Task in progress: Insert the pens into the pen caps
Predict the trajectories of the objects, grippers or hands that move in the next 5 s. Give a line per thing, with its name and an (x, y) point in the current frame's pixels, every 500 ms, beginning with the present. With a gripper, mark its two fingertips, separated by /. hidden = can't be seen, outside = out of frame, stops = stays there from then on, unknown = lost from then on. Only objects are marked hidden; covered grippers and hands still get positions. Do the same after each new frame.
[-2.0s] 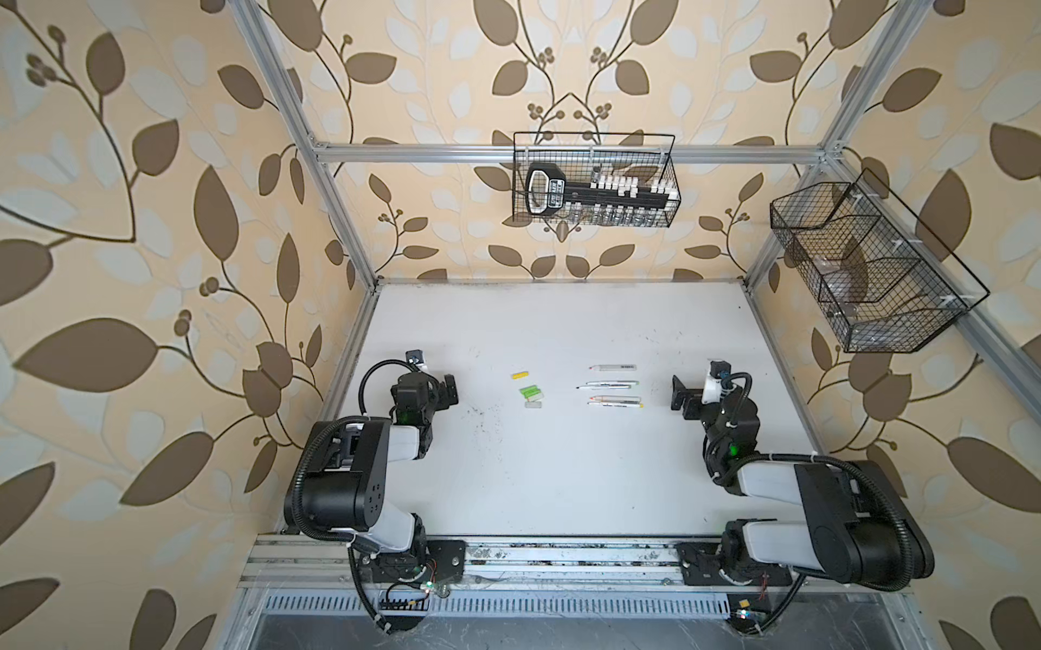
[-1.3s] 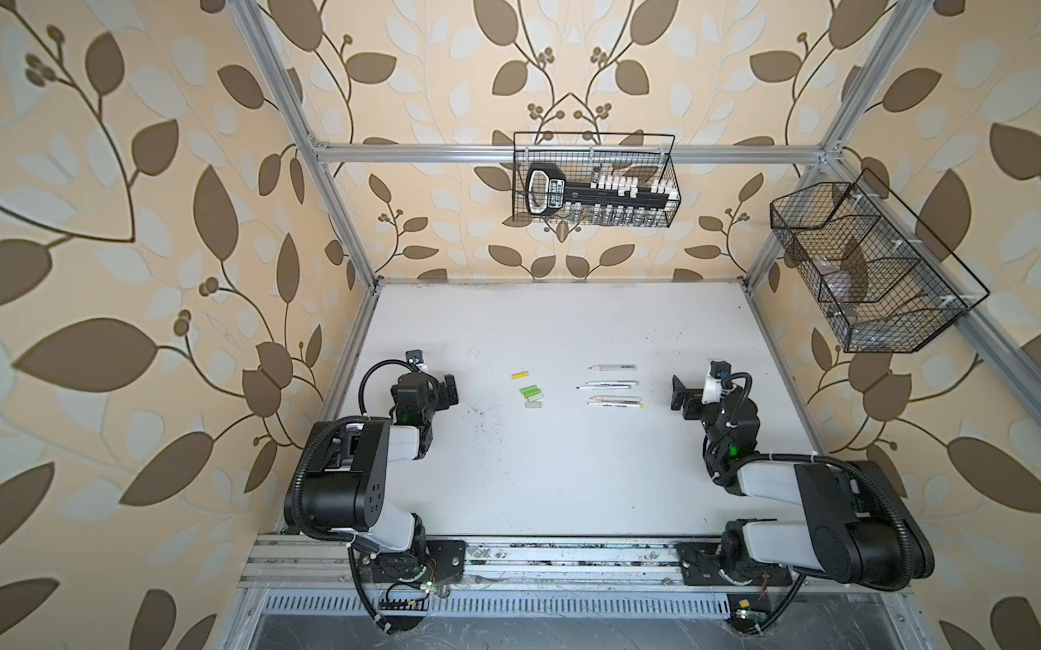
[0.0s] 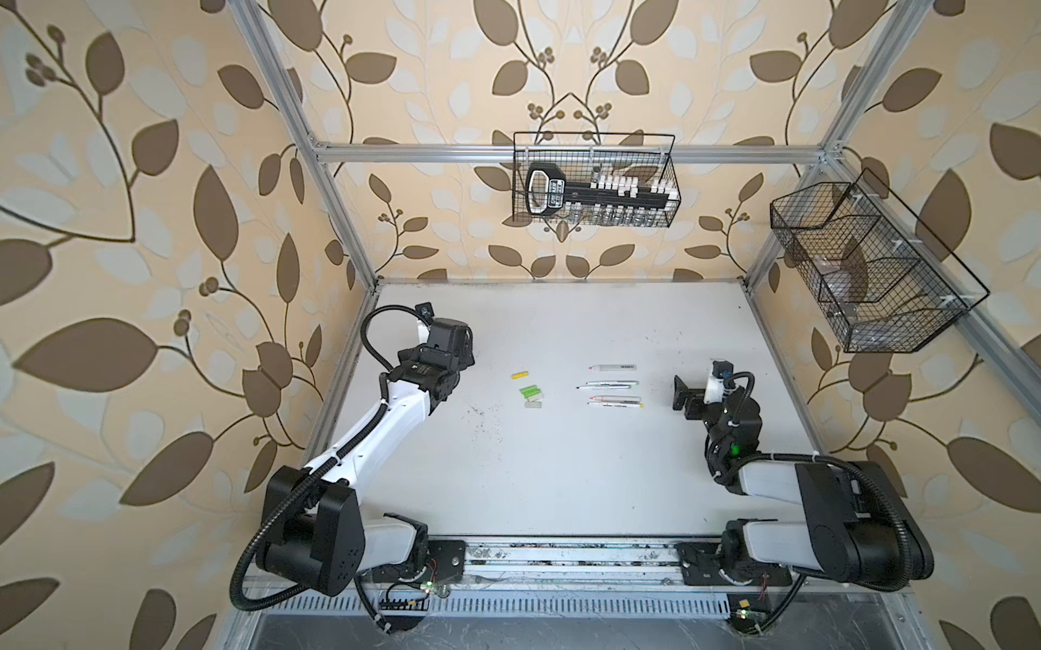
robot's left gripper: (413, 355)/(455, 343) (427, 375)/(470, 364) (445, 389)/(487, 381) (439, 394)/(481, 385) (439, 399)/(481, 391) (451, 413)/(491, 401) (450, 417)/(488, 401) (440, 417)/(479, 400) stops
robot's right gripper: (676, 378)/(716, 378) (645, 353)/(684, 346) (573, 403)/(598, 384) (531, 421)/(553, 405) (553, 378)/(578, 368) (530, 405)/(551, 390) (527, 417)/(548, 403) (517, 416)/(537, 401) (519, 420)/(534, 407) (529, 415)/(541, 405) (531, 416)/(539, 409)

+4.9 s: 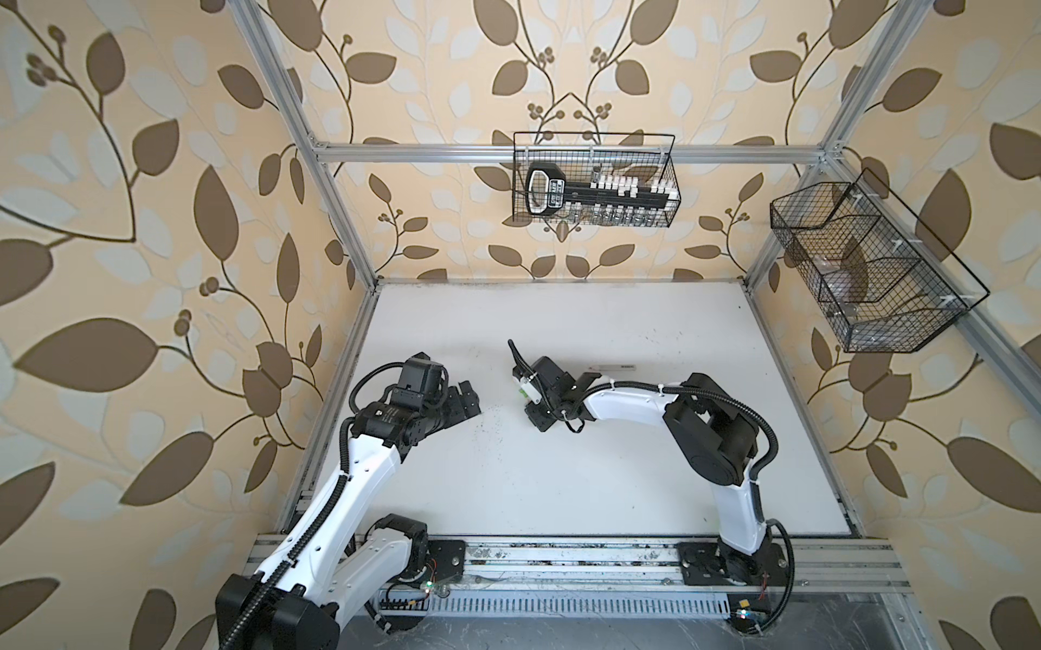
pale pink pen cap: hidden hidden (537, 413) (532, 409) (524, 404) (520, 401) (520, 401) (513, 403) (503, 411) (503, 421) (503, 422)
robot's left gripper: (437, 416)/(477, 399) (441, 414)/(479, 397) (458, 414)/(493, 396) (488, 400)/(512, 387) (503, 394)/(515, 387) (511, 395)/(517, 392) (516, 394)/(518, 393) (507, 398)/(509, 397) (497, 401)/(500, 401) (500, 413)/(502, 413) (500, 414)/(502, 414)
robot's right gripper: (531, 416)/(539, 409) (532, 416)/(536, 412) (539, 424)/(541, 422) (532, 408)/(534, 405) (524, 408)/(526, 405) (523, 408)/(526, 405) (522, 407)/(525, 404) (529, 397)/(542, 385) (600, 360)/(621, 352) (607, 363)/(625, 346) (617, 372)/(627, 352)

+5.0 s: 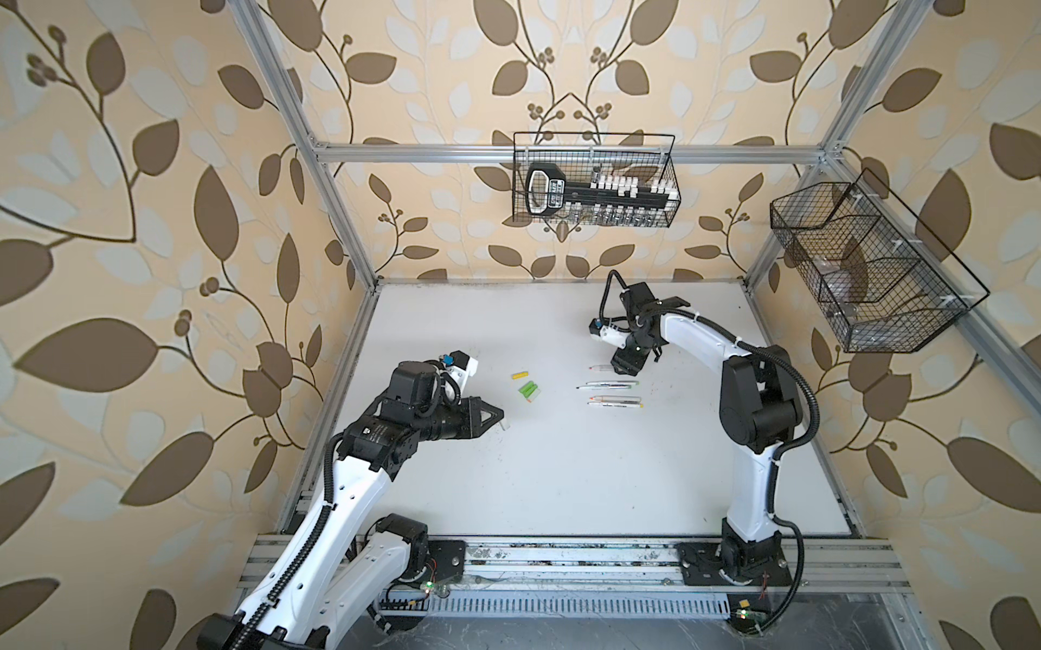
pale pink pen cap: (503, 422) (501, 422) (500, 421) (499, 421) (502, 410) (504, 389) (503, 383) stops
pale pink pen: (613, 367) (613, 367) (613, 367) (611, 367) (605, 367) (586, 375) (555, 404) (538, 416) (532, 414) stops
robot's left gripper: (500, 414)/(502, 414) (498, 414)/(500, 414) (497, 413)/(499, 413) (496, 413)/(498, 413) (498, 406)/(501, 406) (500, 382)/(503, 381) stops
robot's right gripper: (617, 372)/(627, 352) (618, 369)/(624, 354) (617, 373)/(622, 361) (609, 372)/(612, 365) (603, 370)/(605, 366) (588, 356)/(589, 352) (557, 405)/(559, 402) (540, 419)/(543, 416) (532, 417)/(535, 414) (528, 415)/(531, 412) (526, 410)/(529, 406)

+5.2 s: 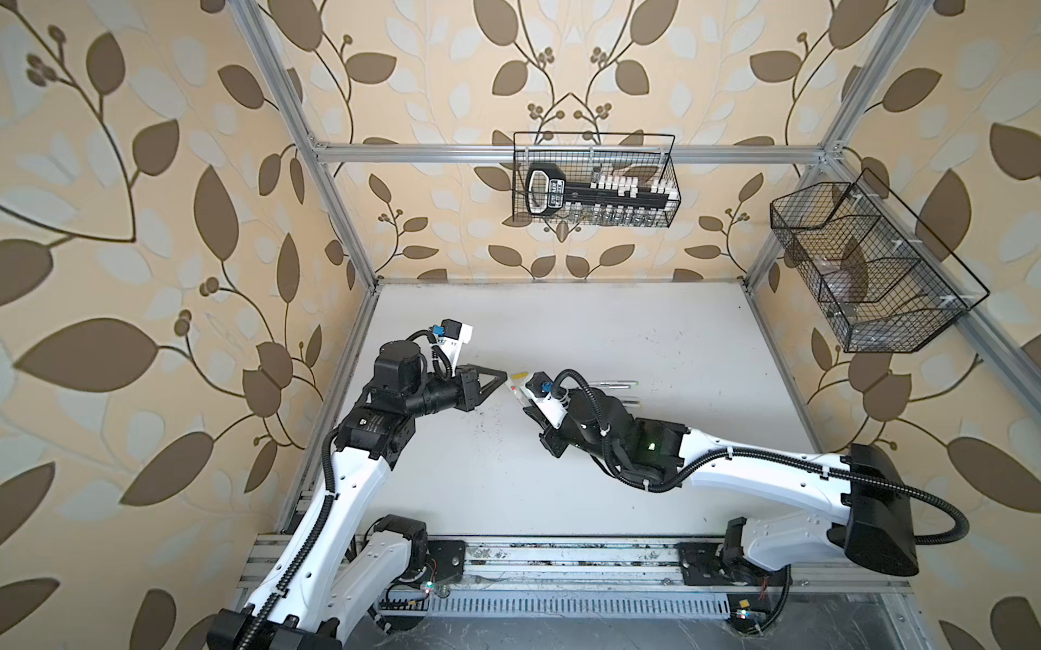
pale pink pen cap: (511, 382) (509, 382) (510, 382) (511, 382) (512, 382) (514, 381) (518, 380) (524, 381) (530, 385) (535, 383) (541, 388)
pale pink pen: (525, 408) (525, 408) (526, 408) (527, 408) (527, 407) (527, 405) (529, 403) (535, 401) (542, 405) (548, 401) (554, 405)
robot's left gripper: (503, 375)/(505, 375) (500, 373)/(501, 373) (501, 374)/(503, 374) (503, 374)/(504, 374) (504, 374)/(506, 374) (507, 375)/(509, 375) (512, 375)/(514, 375) (518, 372)/(520, 373) (524, 380)/(526, 380) (532, 378)/(534, 378) (540, 386)/(542, 387)
robot's right gripper: (526, 409)/(529, 406) (526, 411)/(529, 408) (527, 410)/(530, 407) (527, 410)/(530, 406) (526, 408)/(529, 405) (527, 406)/(530, 403) (529, 403)/(532, 400) (531, 398)/(534, 395) (538, 403)/(541, 400) (543, 399)/(546, 396) (551, 406)/(554, 402)

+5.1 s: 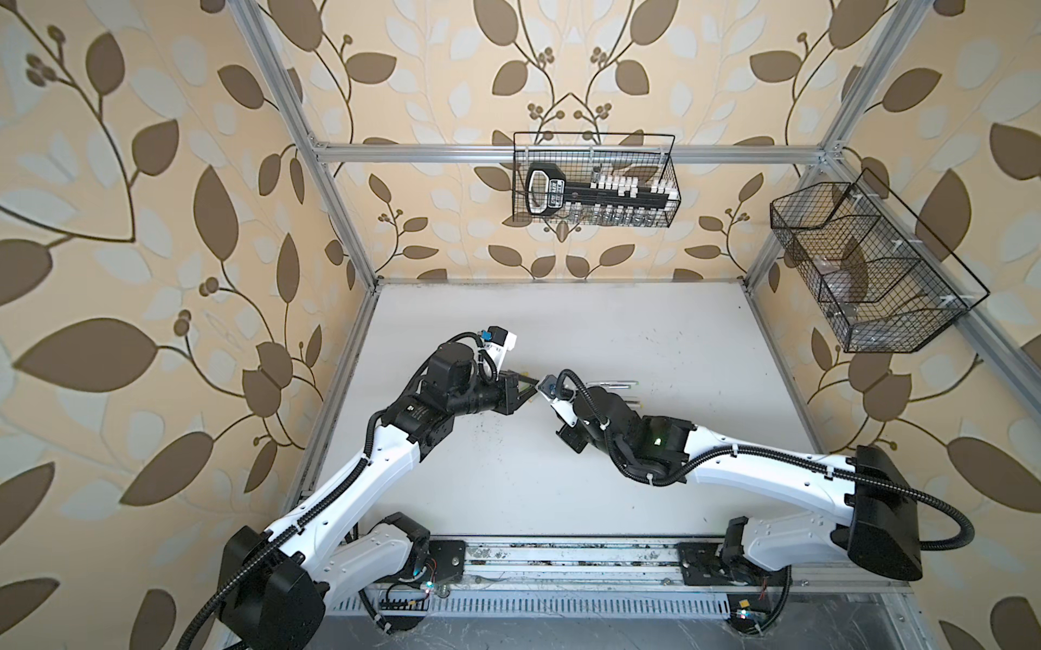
pale pink pen cap: (542, 388) (547, 391) (548, 394) (543, 374) (547, 370) (557, 364) (560, 366) (558, 387) (553, 419) (555, 410) (563, 382)
pale pink pen: (555, 406) (560, 409) (561, 411) (553, 392) (557, 389) (567, 385) (569, 388) (567, 409) (565, 439) (569, 429) (601, 393)
robot's left gripper: (540, 387)/(542, 387) (549, 388)/(551, 388) (550, 395)/(552, 395) (537, 399)/(548, 401) (504, 403)/(533, 407) (497, 399)/(528, 413) (494, 406)/(525, 423) (513, 413)/(533, 431) (525, 417)/(536, 433) (532, 415)/(542, 439) (503, 403)/(532, 422)
robot's right gripper: (552, 406)/(554, 403) (559, 406)/(561, 403) (561, 412)/(563, 408) (551, 405)/(554, 402) (557, 389)/(558, 386) (562, 395)/(563, 392) (572, 383)/(573, 380) (564, 408)/(564, 406) (566, 443)/(565, 439) (563, 445)/(562, 441) (593, 381)/(595, 379)

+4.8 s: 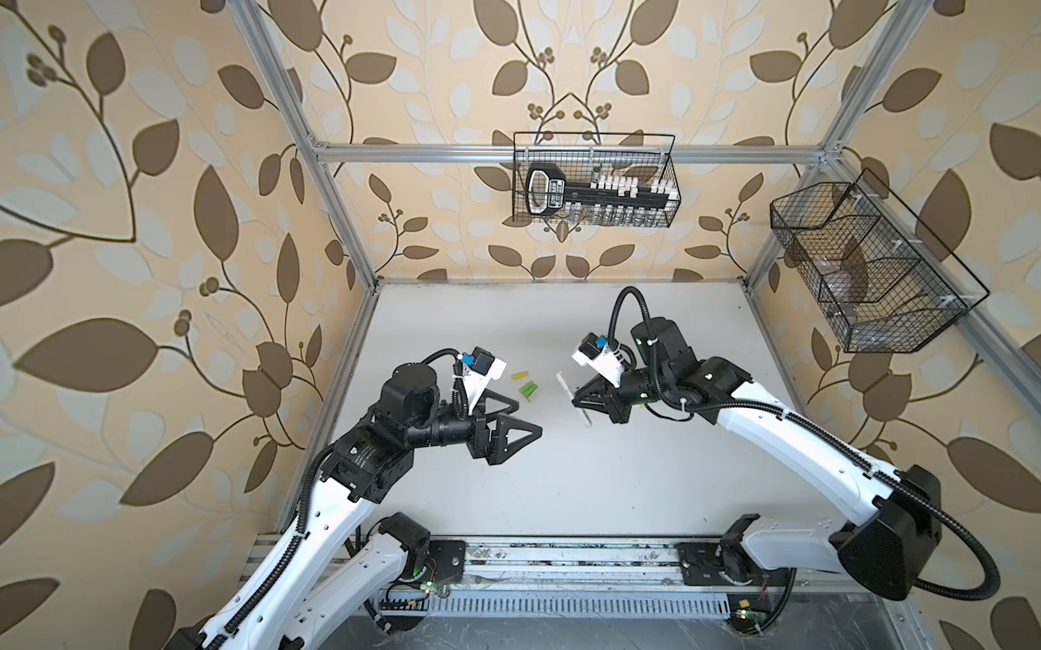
pale pink pen cap: (563, 382) hidden hidden hidden (695, 357) stops
pale pink pen: (576, 401) (640, 381) (687, 370) (703, 374) stops
robot's left gripper: (519, 406)/(540, 430) (489, 401)/(524, 417) (488, 401)/(523, 417) (487, 401)/(523, 414) (464, 389)/(506, 388) (429, 392)/(472, 381) stops
robot's right gripper: (574, 402)/(575, 400) (639, 361)/(642, 359) (689, 369)/(694, 368) (678, 372)/(695, 368) (601, 391)/(623, 378) (547, 410)/(566, 395) (527, 401)/(545, 387) (520, 412)/(537, 398) (524, 416)/(538, 402) (518, 418)/(529, 403) (517, 418)/(522, 410)

